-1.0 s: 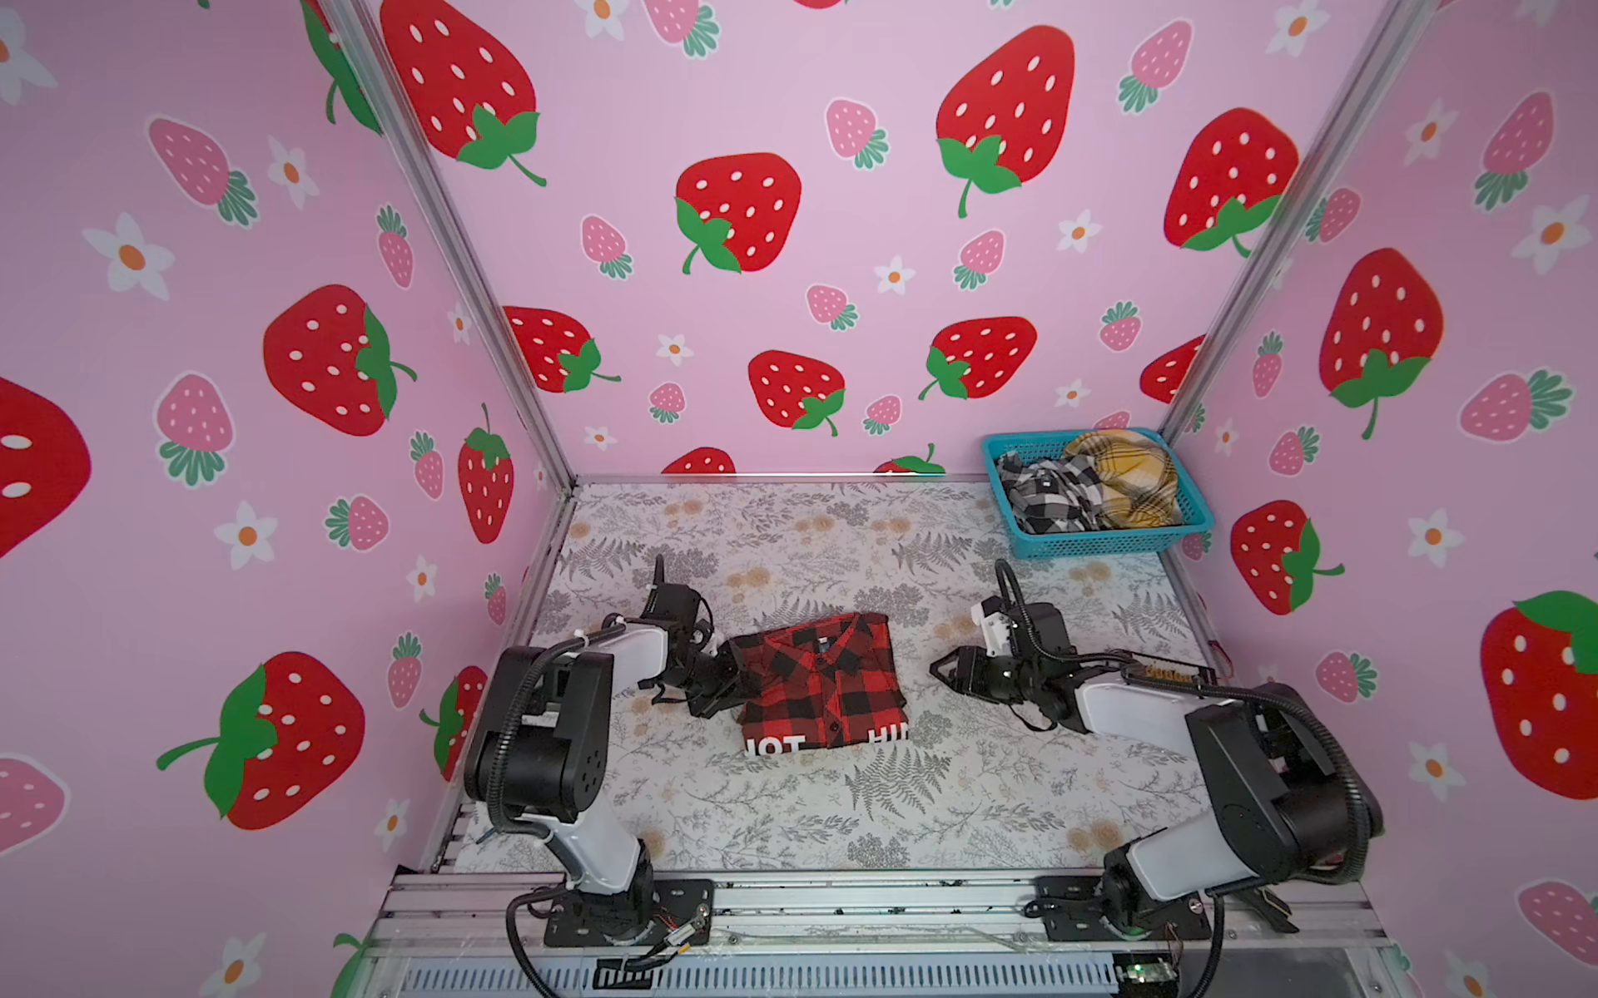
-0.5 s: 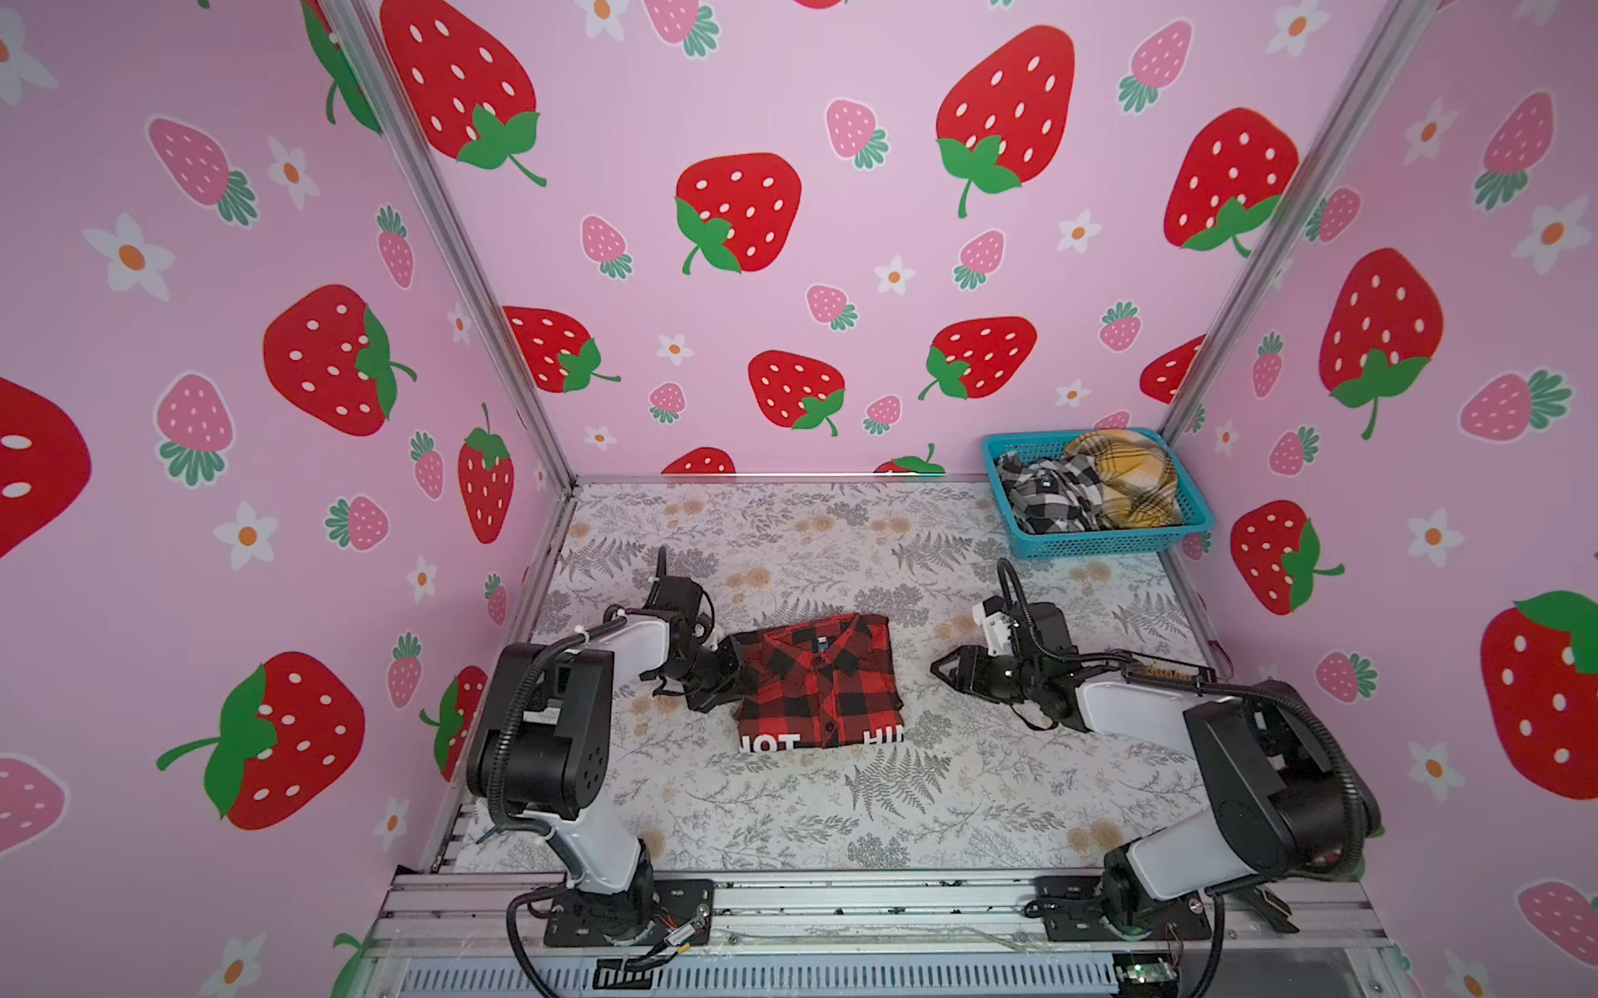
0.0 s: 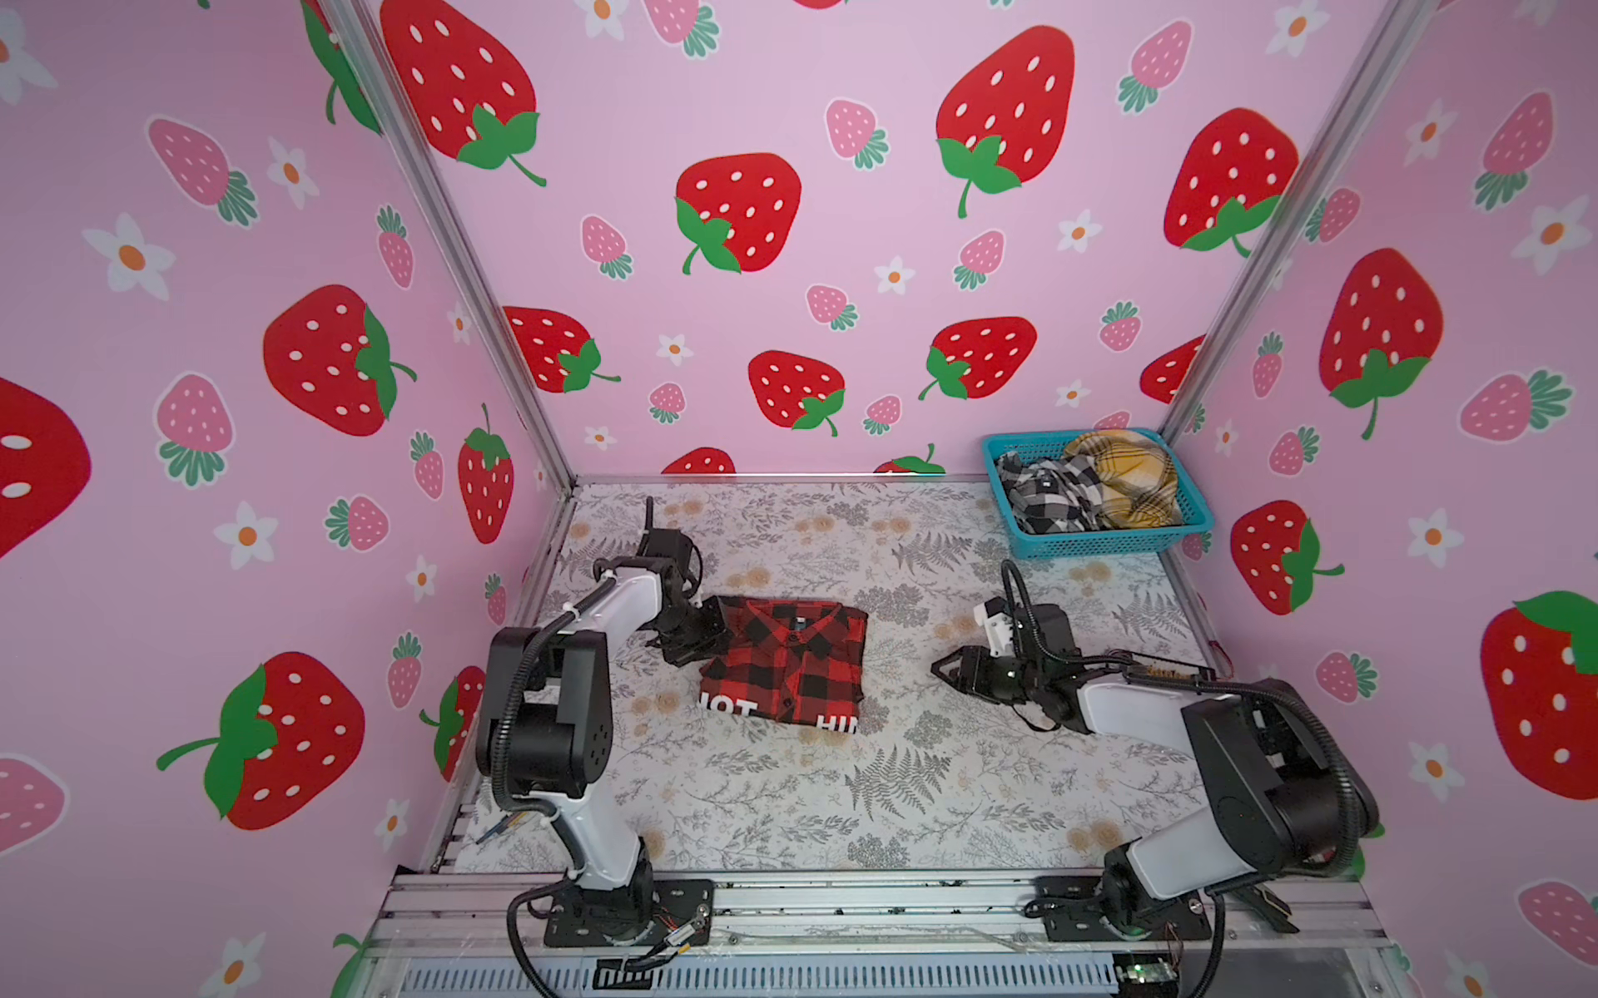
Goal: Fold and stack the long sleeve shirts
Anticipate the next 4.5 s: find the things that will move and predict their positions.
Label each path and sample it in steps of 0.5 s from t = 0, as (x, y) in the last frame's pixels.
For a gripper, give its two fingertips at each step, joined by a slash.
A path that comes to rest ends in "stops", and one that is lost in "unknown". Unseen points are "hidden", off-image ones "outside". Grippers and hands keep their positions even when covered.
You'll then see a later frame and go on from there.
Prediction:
red and black plaid shirt: (784, 661) (652, 601) (615, 590) stops
robot's left gripper: (725, 652)/(726, 651) (597, 611)/(598, 610) (552, 588)/(561, 586) (524, 585)/(555, 571) (616, 644)/(637, 627) (713, 562)/(745, 552) (631, 645)/(690, 634) (623, 632)/(679, 621) (643, 623)/(698, 618) (646, 621)/(701, 617)
robot's right gripper: (934, 664)/(948, 673) (934, 665)/(948, 673) (934, 670)/(946, 679) (934, 672)/(947, 681) (951, 652)/(965, 660) (1053, 553)/(1104, 574) (1105, 633)/(1168, 668) (1082, 610)/(1144, 630) (1063, 605)/(1124, 615) (1063, 605)/(1125, 616)

